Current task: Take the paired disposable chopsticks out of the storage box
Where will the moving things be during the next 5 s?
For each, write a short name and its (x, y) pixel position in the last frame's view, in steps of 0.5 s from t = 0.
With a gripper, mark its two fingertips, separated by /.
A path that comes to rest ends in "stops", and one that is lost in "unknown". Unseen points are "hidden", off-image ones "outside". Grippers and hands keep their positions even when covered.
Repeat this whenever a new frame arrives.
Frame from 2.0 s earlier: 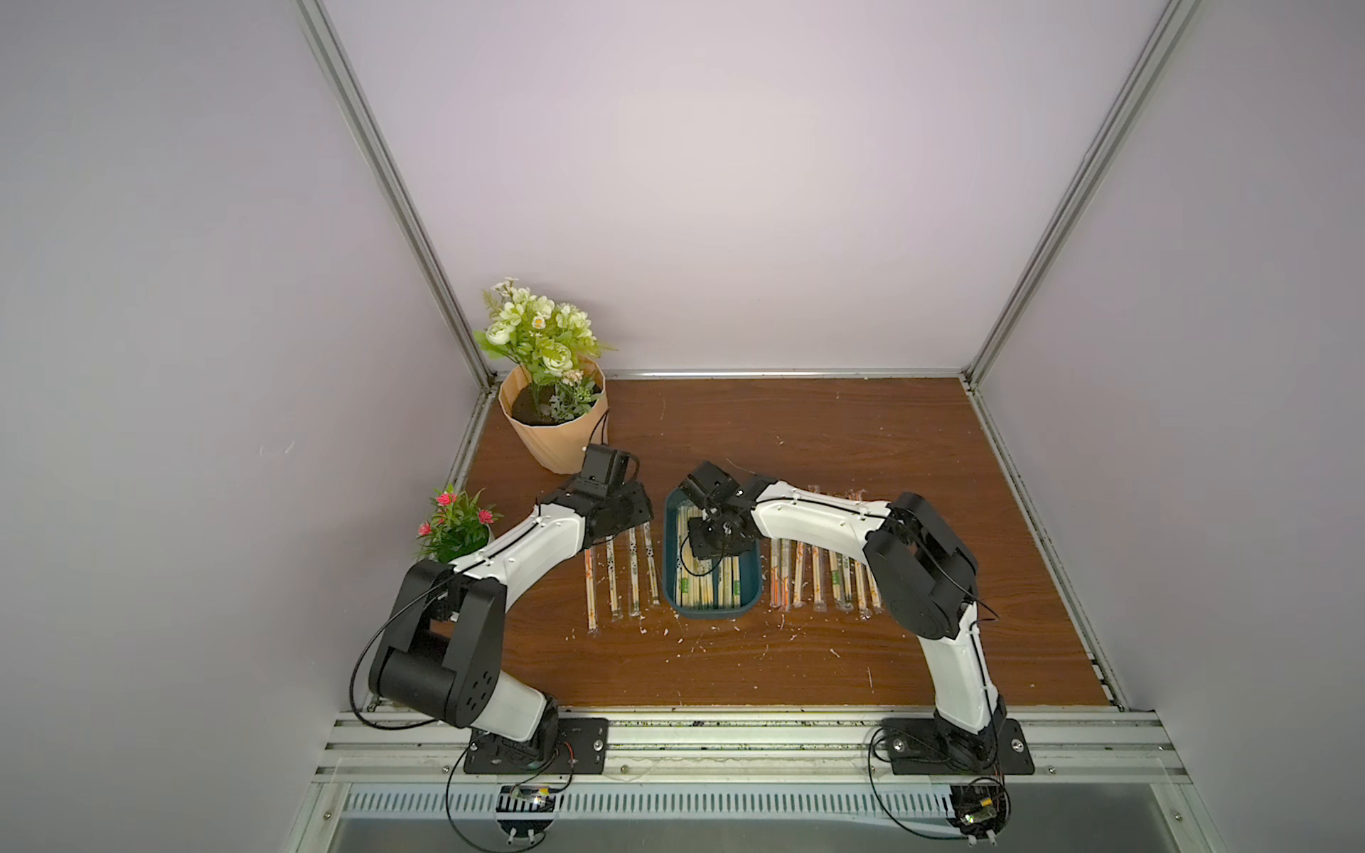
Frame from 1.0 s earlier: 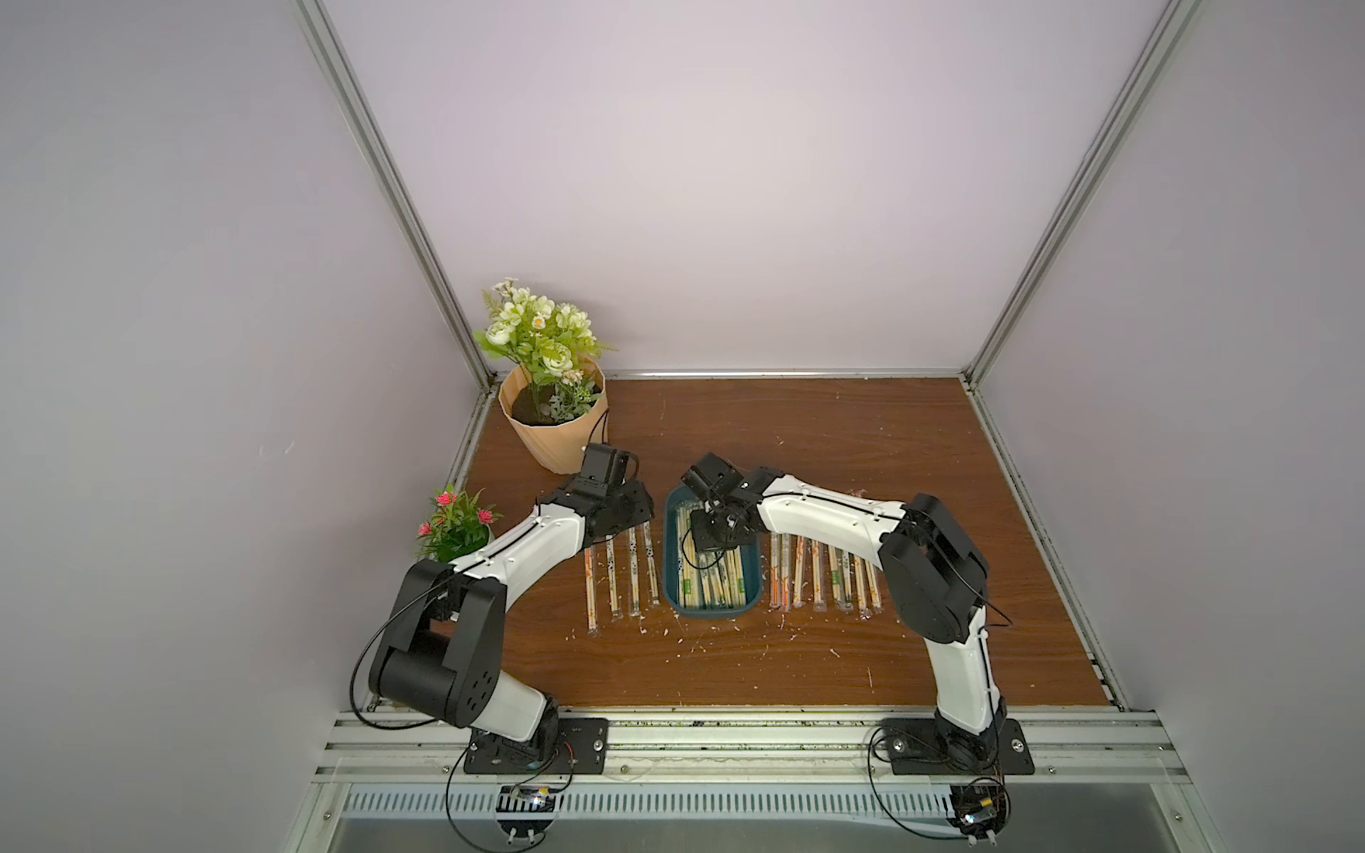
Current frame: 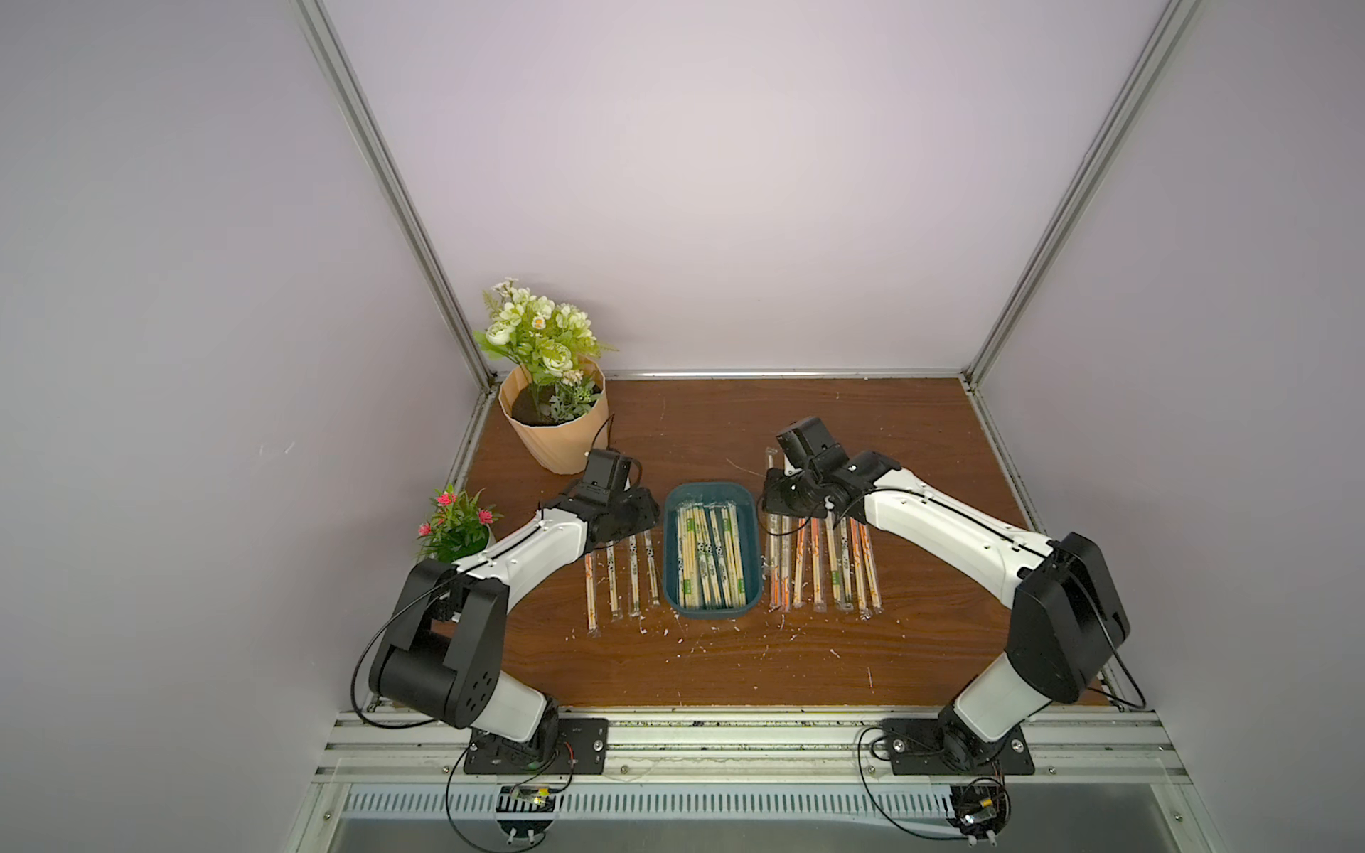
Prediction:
wrapped chopstick pair: (772, 512) (774, 533) (766, 546) stops
robot's right gripper: (770, 497)/(770, 497) (773, 515)/(774, 515) (758, 526)/(764, 527) (755, 514)/(777, 517) (711, 513)/(727, 513) (707, 546)/(715, 545) (708, 551)/(715, 550) (707, 552)/(718, 550) (710, 547)/(719, 545) (711, 544)/(712, 544) (707, 532)/(716, 531)

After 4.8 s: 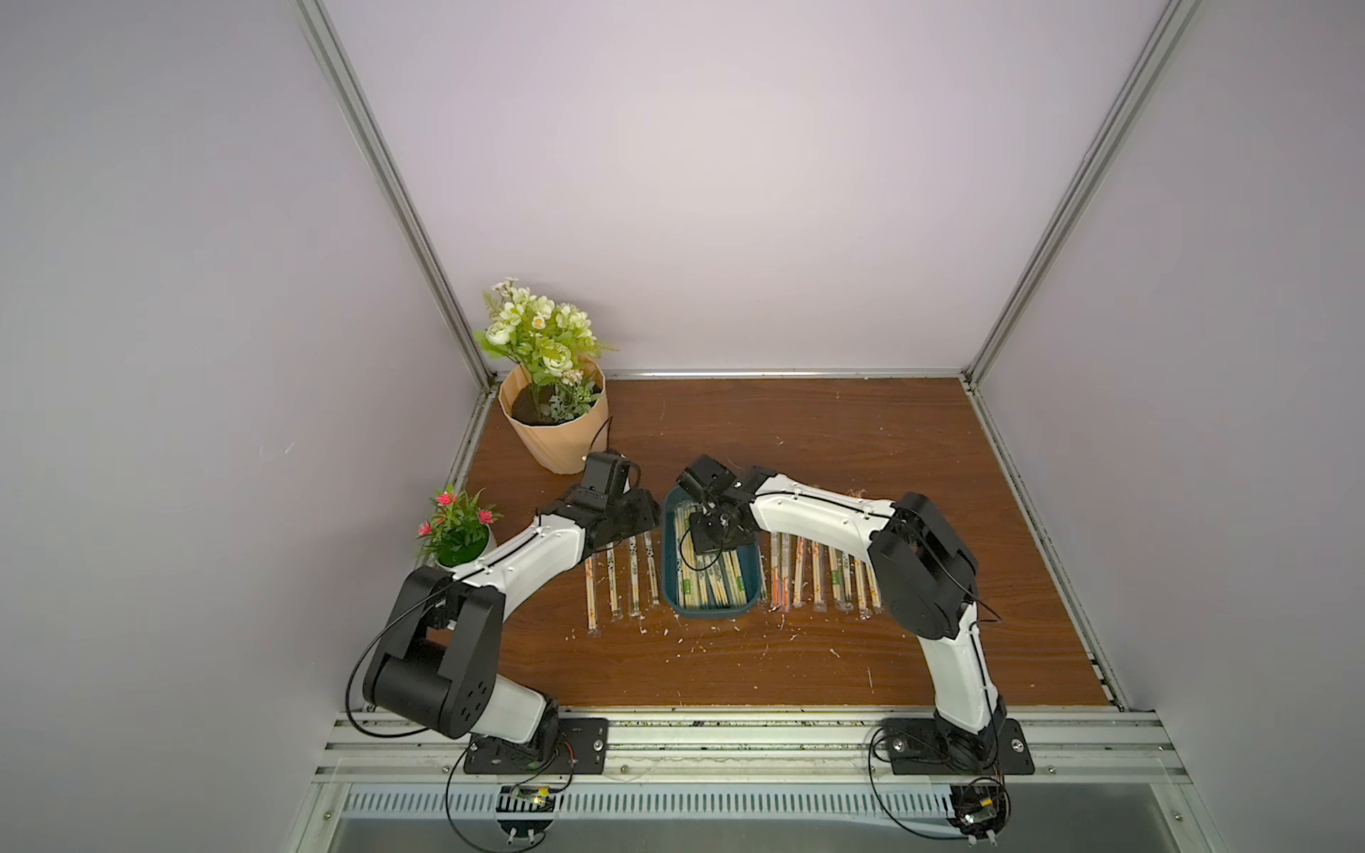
robot's left gripper: (644, 516)/(661, 509) (644, 516)/(661, 509) (644, 516)/(661, 508) (644, 516)/(662, 508) (644, 516)/(662, 508) (649, 510)/(668, 503) (689, 507)/(710, 502) (708, 529)/(722, 526) (713, 536)/(724, 534) stops
robot's right gripper: (708, 539)/(709, 539) (721, 527)/(731, 526) (726, 534)/(736, 532) (724, 530)/(727, 529) (727, 525)/(728, 525) (730, 507)/(736, 507) (762, 532)/(781, 534) (768, 546)/(792, 549) stops

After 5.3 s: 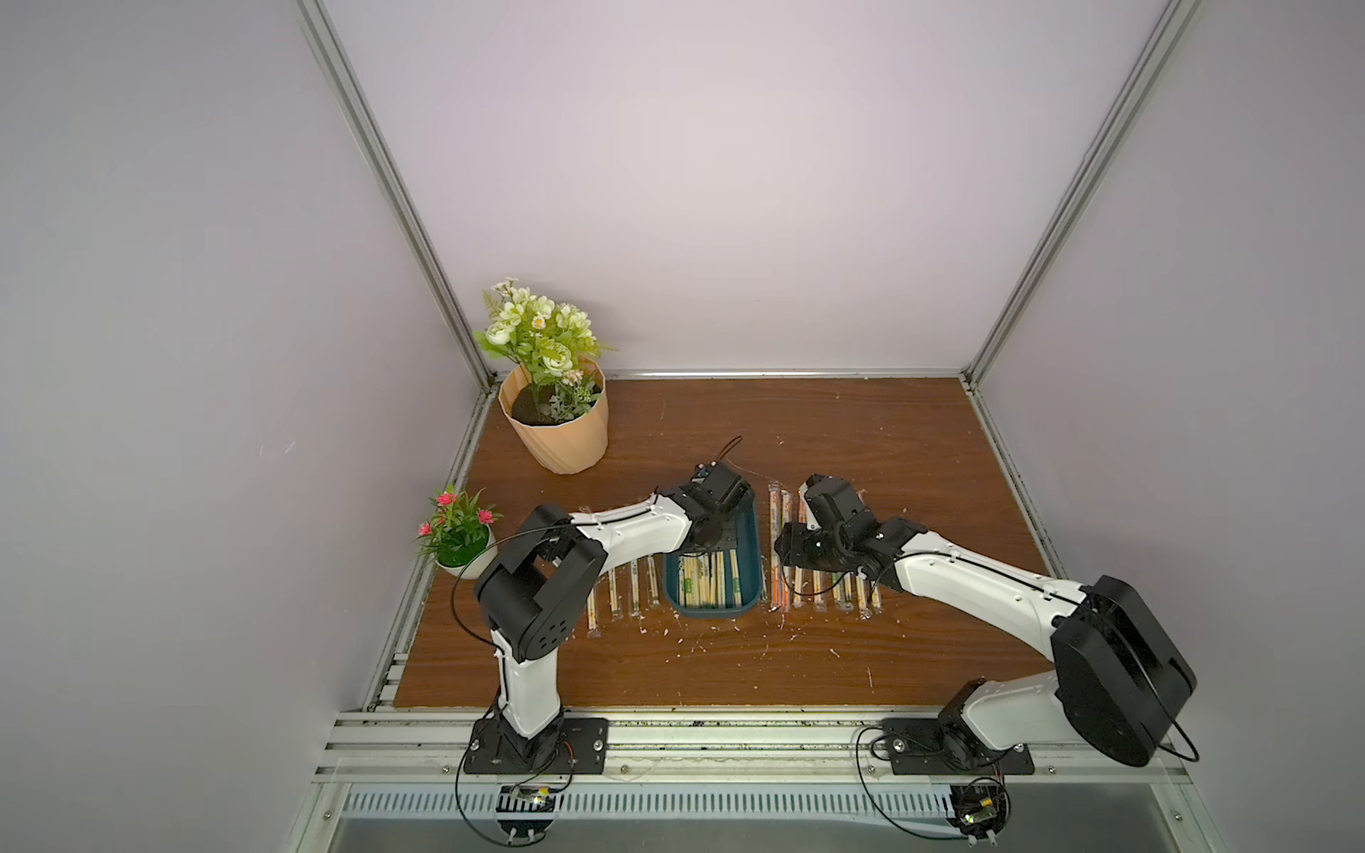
wrapped chopstick pair: (714, 554) (704, 540) (668, 537) (618, 547) (606, 560) stops
robot's left gripper: (718, 537)/(720, 537) (729, 516)/(731, 516) (690, 485)/(692, 485) (612, 520)/(614, 520) (603, 536)/(604, 536) (596, 544)/(611, 541) (608, 510)/(628, 506) (695, 513)/(715, 511) (719, 530)/(730, 530) stops

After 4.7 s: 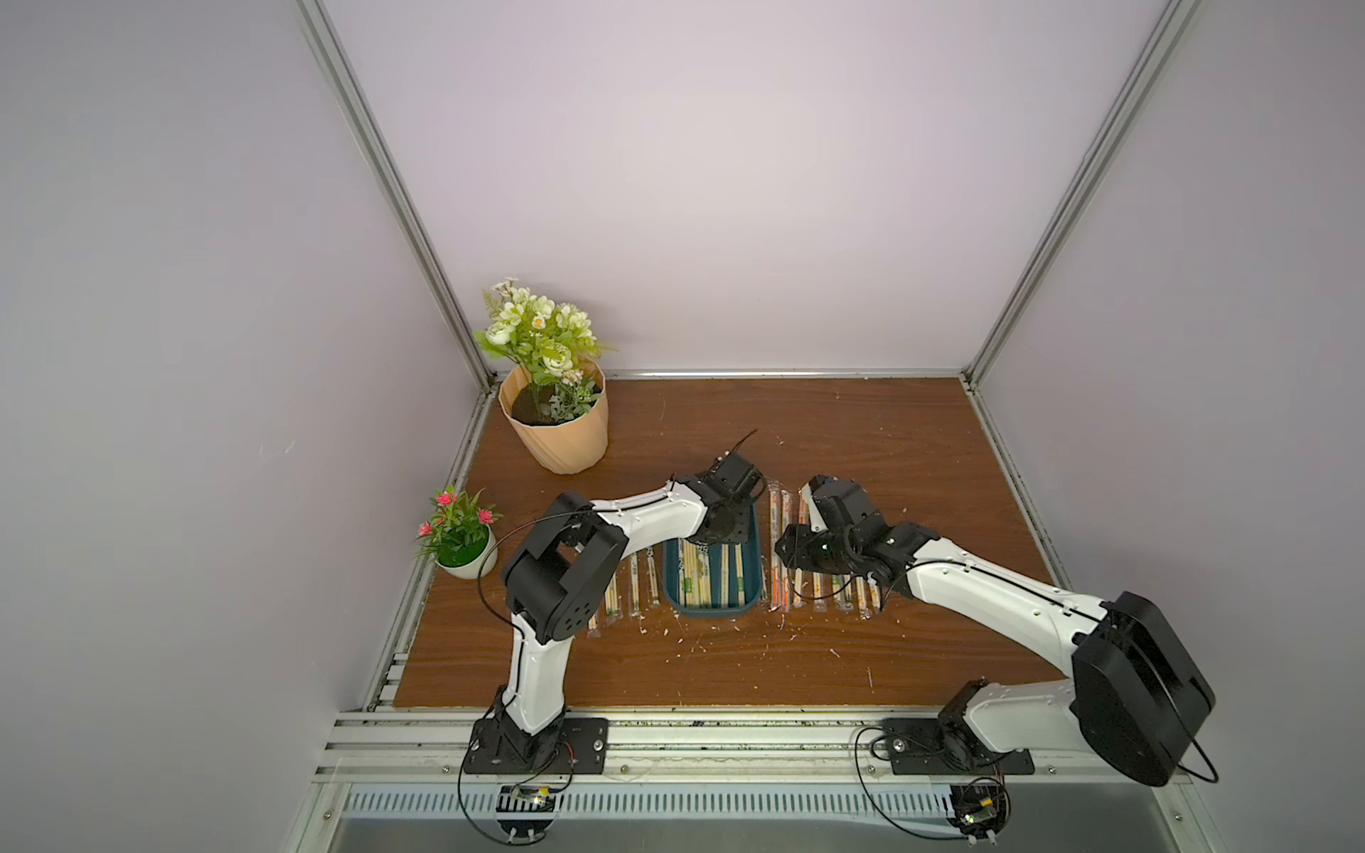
robot's left gripper: (727, 532)/(737, 532) (727, 532)/(731, 532) (720, 532)/(731, 532) (710, 521)/(723, 522) (709, 522)/(720, 522) (704, 528)/(717, 528) (713, 530)/(718, 531) (716, 527)/(716, 527) (706, 514)/(713, 514) (701, 525)/(709, 525) (705, 533)/(715, 533)

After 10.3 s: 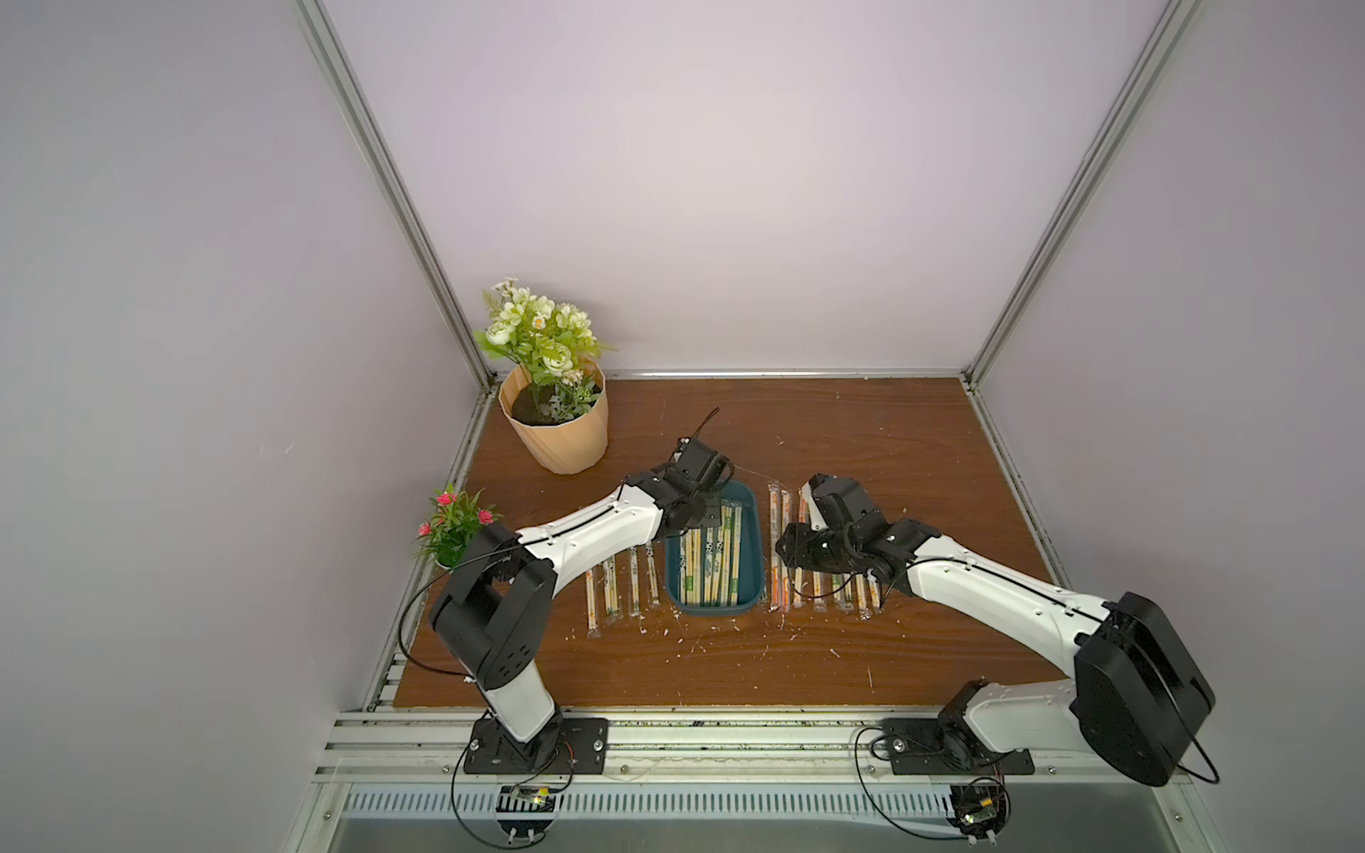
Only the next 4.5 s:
wrapped chopstick pair: (695, 554) (695, 554) (695, 554) (695, 554) (695, 554) (696, 554) (700, 548) (728, 512) (849, 517) (904, 537)
robot's left gripper: (703, 509)/(703, 509) (664, 500)/(680, 496) (618, 519)/(641, 510) (615, 522)/(638, 513) (615, 528)/(637, 519) (618, 526)/(640, 518) (620, 528)/(642, 519) (627, 527)/(648, 519) (642, 520)/(663, 513) (646, 517)/(667, 509)
robot's right gripper: (775, 545)/(798, 548) (765, 541)/(787, 543) (701, 524)/(724, 523) (682, 541)/(696, 540) (689, 549)/(701, 549) (686, 547)/(691, 546) (692, 543)/(695, 542) (720, 498)/(723, 498) (845, 509)/(848, 509) (904, 528)/(907, 528)

